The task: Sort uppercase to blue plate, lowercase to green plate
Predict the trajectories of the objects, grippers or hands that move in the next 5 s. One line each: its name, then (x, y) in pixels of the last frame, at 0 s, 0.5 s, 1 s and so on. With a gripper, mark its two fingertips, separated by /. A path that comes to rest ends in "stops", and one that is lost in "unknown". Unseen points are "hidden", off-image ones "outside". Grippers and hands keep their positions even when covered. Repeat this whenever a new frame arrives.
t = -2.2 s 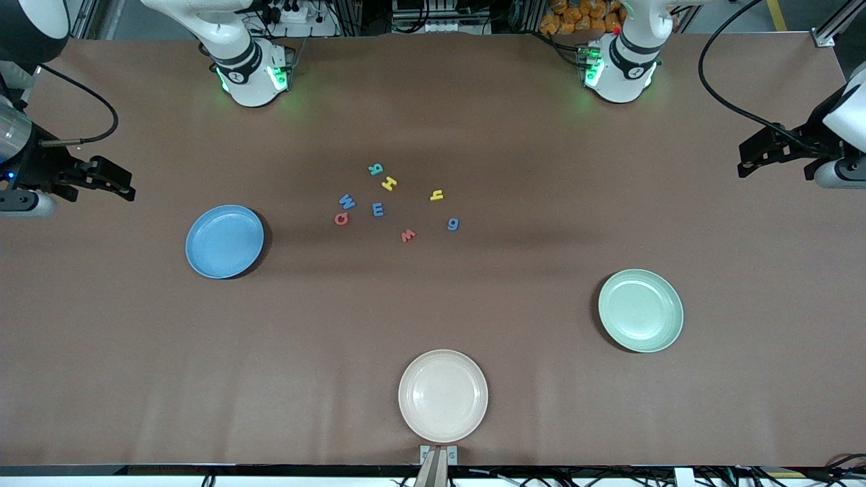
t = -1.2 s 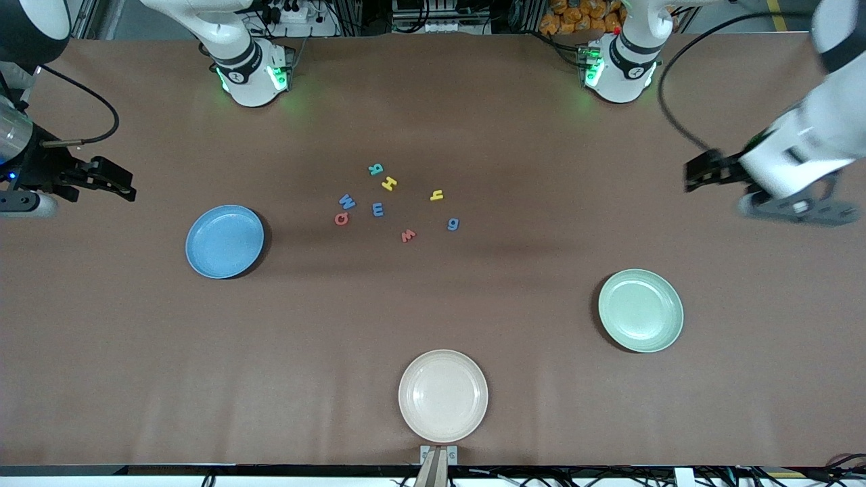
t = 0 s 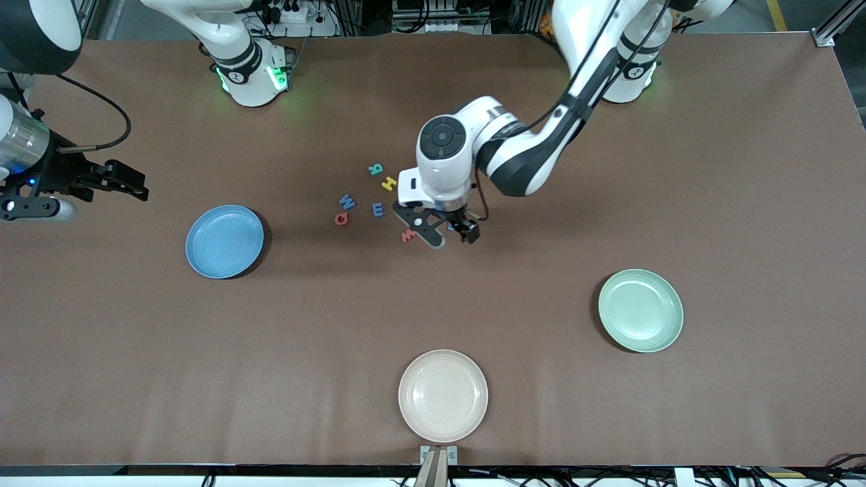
robot's left gripper: (436, 214)/(464, 238) (410, 220)/(430, 247) (400, 219)/(419, 245) (397, 223)/(415, 245) (397, 224)/(414, 244) (401, 231)/(412, 244) (420, 243)/(426, 250) (548, 289)/(558, 295) (649, 308)/(661, 312) (648, 310)/(667, 315) (634, 311)/(669, 322)
robot's right gripper: (96, 197)/(146, 196) (97, 197)/(147, 196) (98, 197)/(148, 196) (112, 203)/(161, 201) (140, 221)/(184, 220) (178, 235)/(216, 235) (233, 248)/(269, 249) (279, 239)/(312, 243) (314, 226)/(346, 232) (321, 220)/(352, 226) (327, 221)/(351, 225)

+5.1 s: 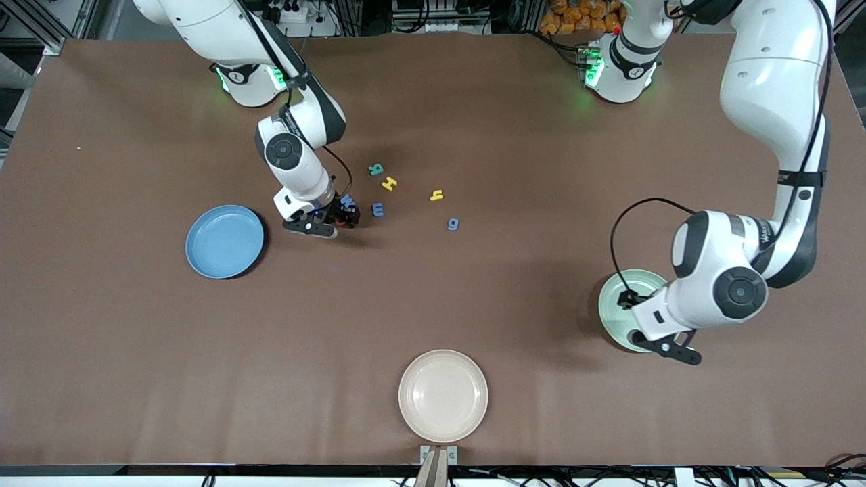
red letter Q: (341, 218) (341, 218) (341, 218) (341, 218) (335, 221) (288, 241) hidden hidden hidden hidden (253, 243)
robot's left gripper: (628, 308)/(662, 320) (543, 285)/(577, 291) (464, 234)/(496, 237) (429, 211)/(456, 213) (442, 220)/(468, 223) (443, 225)/(468, 227) (449, 225)/(459, 226) (457, 232)/(467, 233) (565, 286)/(577, 286) (633, 302)/(644, 304) (626, 304)/(656, 309)
robot's right gripper: (328, 221)/(351, 225) (331, 220)/(350, 223) (337, 217)/(353, 220) (340, 217)/(352, 219) (335, 216)/(347, 218) (283, 240)/(296, 240) (228, 253)/(242, 250) (241, 244)/(258, 241) (236, 244)/(260, 241) (266, 239)/(291, 240) (305, 228)/(329, 226)

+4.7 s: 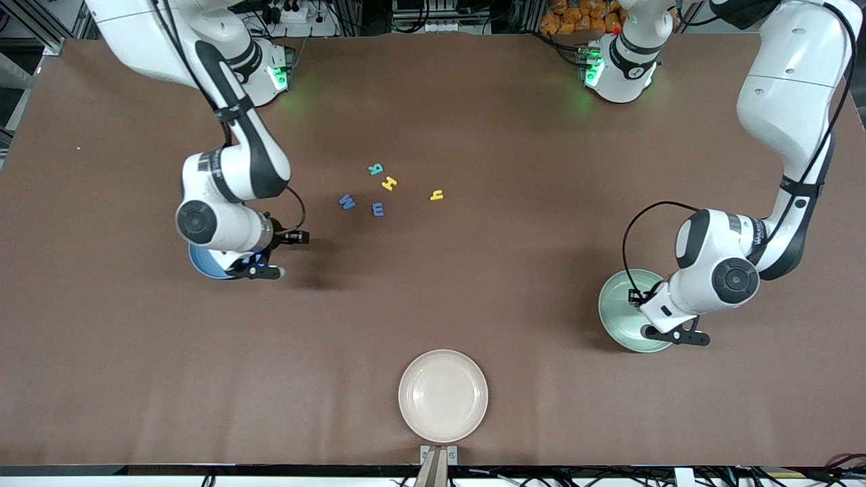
robot's left gripper: (637, 304)/(651, 306) (600, 294)/(637, 307) (535, 259)/(565, 282) (473, 218)/(499, 243) (454, 204)/(478, 229) (447, 193)/(466, 218) (444, 189)/(460, 215) (444, 187)/(459, 213) (437, 183)/(452, 209) stops
robot's right gripper: (279, 237)/(304, 239) (314, 218)/(341, 216) (331, 209)/(357, 203) (334, 203)/(359, 197) (332, 204)/(357, 198) (334, 206)/(356, 201) (336, 206)/(355, 202) stops

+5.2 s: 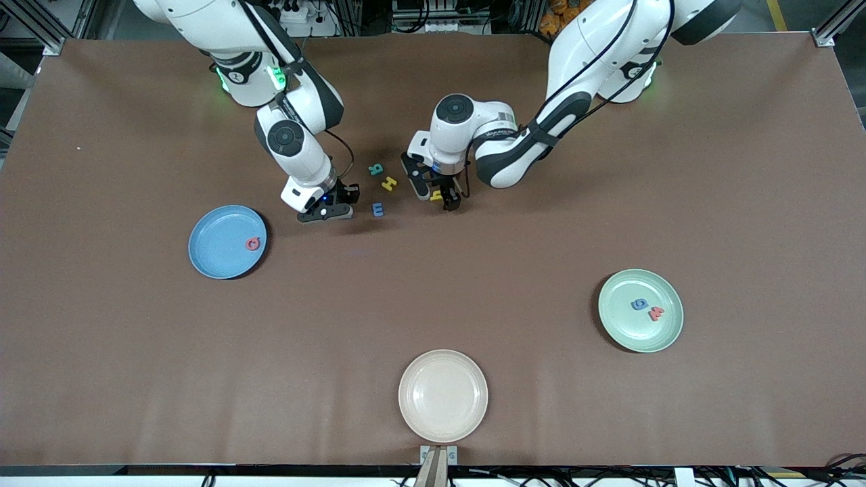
yellow lowercase letter: (436, 195) (437, 200) hidden hidden hidden hidden hidden hidden hidden (626, 288) (626, 288)
robot's left gripper: (434, 185)/(446, 208) (435, 193)/(441, 205) (468, 226)/(474, 233) (523, 249)/(533, 255) (592, 278)/(603, 282) (622, 290)/(633, 294) (641, 291)/(654, 297) (635, 290)/(655, 299) (607, 291)/(624, 299) (559, 275)/(576, 281) (530, 263)/(546, 267)
robot's right gripper: (336, 210)/(349, 208) (330, 216)/(343, 213) (288, 231)/(301, 227) (246, 241)/(259, 235) (221, 244)/(233, 237) (221, 244)/(234, 237) (232, 239)/(244, 233) (241, 237)/(258, 228) (264, 231)/(286, 224) (307, 217)/(331, 214) (344, 189)/(368, 186)

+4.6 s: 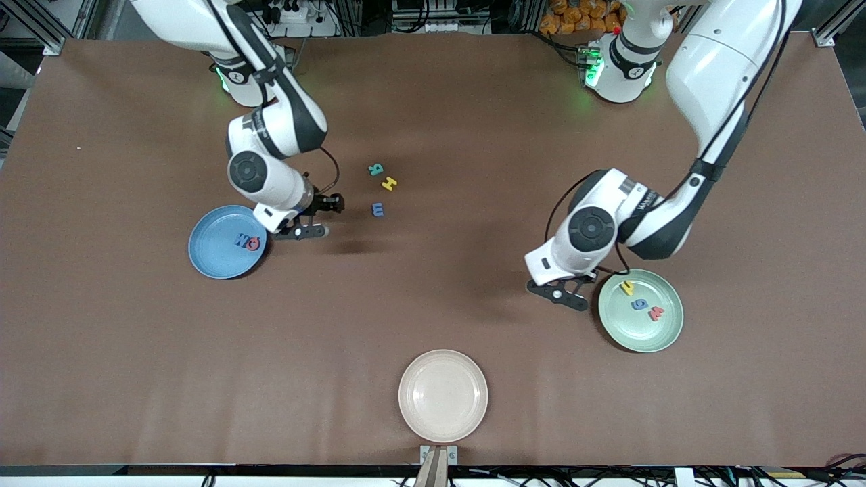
robot's left gripper: (549, 271)/(566, 277) (529, 262)/(546, 267) (524, 260)/(541, 264) (524, 259)/(541, 263) (525, 260)/(542, 264) (525, 260)/(542, 264) (525, 260)/(542, 264) (524, 259)/(541, 263) (524, 259)/(541, 263) (521, 259)/(544, 265) (516, 256)/(538, 261)
robot's right gripper: (315, 211)/(339, 208) (351, 185)/(374, 182) (357, 178)/(380, 173) (361, 173)/(383, 168) (364, 173)/(386, 167) (364, 174)/(385, 167) (366, 174)/(385, 169) (367, 175)/(384, 169) (370, 174)/(382, 170) (367, 178)/(379, 174) (330, 207)/(343, 203)

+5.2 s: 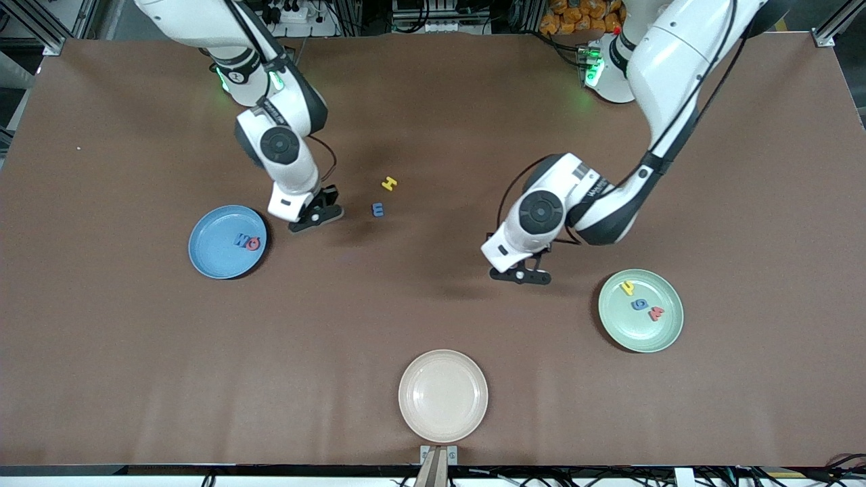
robot's left gripper: (502, 250)/(524, 252) (450, 224)/(471, 222) (395, 206)/(414, 205) (378, 204)/(393, 205) (372, 209)/(386, 210) stops
robot's right gripper: (311, 216)/(324, 211) (236, 242)/(249, 234) (207, 244)/(221, 234) (210, 244)/(231, 230) (224, 244)/(245, 233) (272, 230)/(296, 224) (294, 221)/(319, 217) (295, 220)/(319, 217) (306, 215)/(330, 212) stops

